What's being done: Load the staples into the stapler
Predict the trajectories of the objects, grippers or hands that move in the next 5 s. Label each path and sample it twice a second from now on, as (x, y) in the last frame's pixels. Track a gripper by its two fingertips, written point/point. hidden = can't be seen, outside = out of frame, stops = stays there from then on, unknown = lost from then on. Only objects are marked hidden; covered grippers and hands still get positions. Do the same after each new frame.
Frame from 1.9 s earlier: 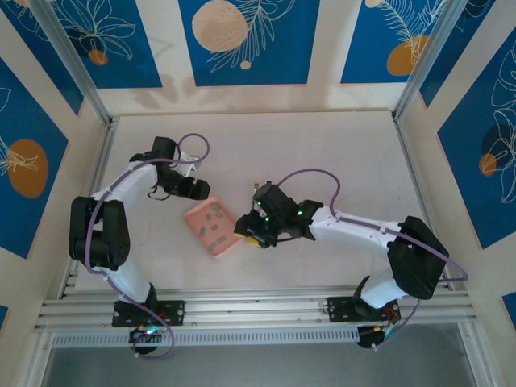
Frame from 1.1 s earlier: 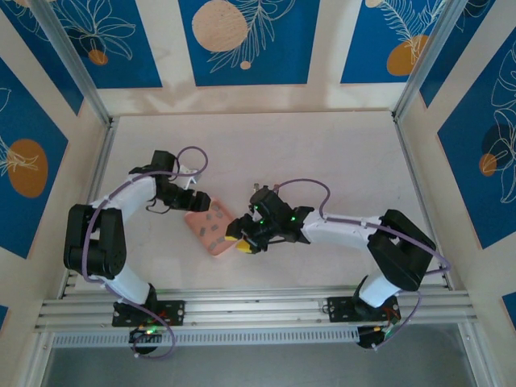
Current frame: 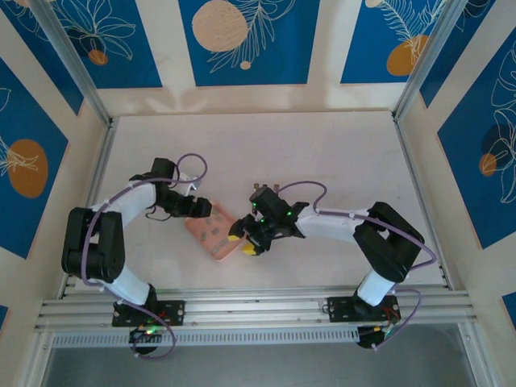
pink plastic tray: (215, 231) (219, 237) (223, 241) stops
strip of staples: (223, 243) (230, 247) (235, 250) stops
robot's left gripper: (195, 213)/(210, 214) (193, 226)/(209, 224) (195, 233)/(211, 230) (189, 222)/(207, 217) (174, 222)/(192, 213) (169, 226)/(185, 214) (169, 225)/(185, 213) (168, 226)/(184, 214) (174, 228)/(189, 217) (183, 231)/(195, 223) (184, 230)/(196, 222)
robot's right gripper: (231, 238)/(243, 248) (236, 235)/(249, 244) (247, 233)/(260, 241) (244, 231)/(260, 235) (216, 230)/(231, 229) (212, 237)/(227, 235) (208, 237)/(223, 235) (208, 239)/(221, 237) (216, 242)/(229, 240) (228, 242)/(243, 243) (229, 249)/(241, 250)

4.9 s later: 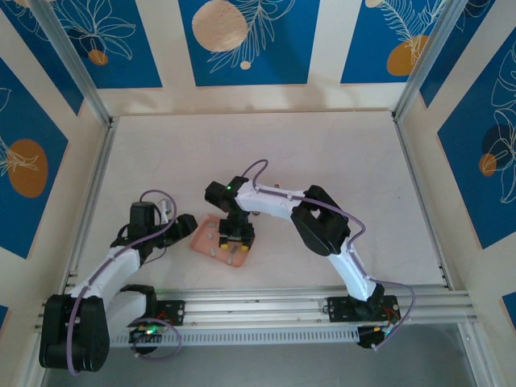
pink plastic tray: (223, 241) (223, 241) (223, 241) (223, 241) (223, 241) (223, 241) (215, 236) (202, 230) stops
strip of staples: (235, 250) (235, 250) (233, 250) (235, 227) (269, 213) (277, 214) hidden hidden hidden hidden hidden
robot's left gripper: (184, 230)/(196, 223) (184, 230)/(196, 222) (184, 230)/(196, 222) (186, 220)/(198, 213) (194, 212)/(209, 214) (191, 219)/(203, 228) (179, 215)/(191, 225) (164, 202)/(179, 211) (178, 189)/(201, 194) (188, 185)/(209, 191) (188, 186)/(210, 191)
robot's right gripper: (228, 249)/(242, 250) (231, 249)/(239, 249) (233, 247)/(236, 247) (236, 222)/(239, 222) (269, 210)/(272, 210) (278, 209)/(281, 210) (280, 211)/(283, 211) (280, 208)/(283, 209) (284, 202)/(287, 203) (281, 197)/(284, 197) (278, 202)/(281, 202)

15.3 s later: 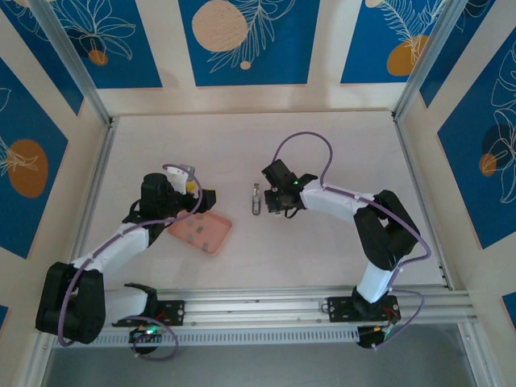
robot's left gripper: (195, 185)/(215, 191) (195, 186)/(215, 191) (195, 185)/(215, 191) (195, 186)/(215, 191) (195, 185)/(215, 190) (196, 184)/(215, 190) (196, 185)/(215, 190) (196, 186)/(215, 191) (205, 186)/(221, 194) stops
robot's right gripper: (274, 202)/(277, 201) (275, 202)/(277, 202) (276, 204)/(279, 203) (281, 204)/(283, 204) (288, 199)/(290, 199) (286, 206)/(289, 205) (281, 208)/(284, 208) (280, 203)/(283, 203) (278, 203)/(281, 202) stops

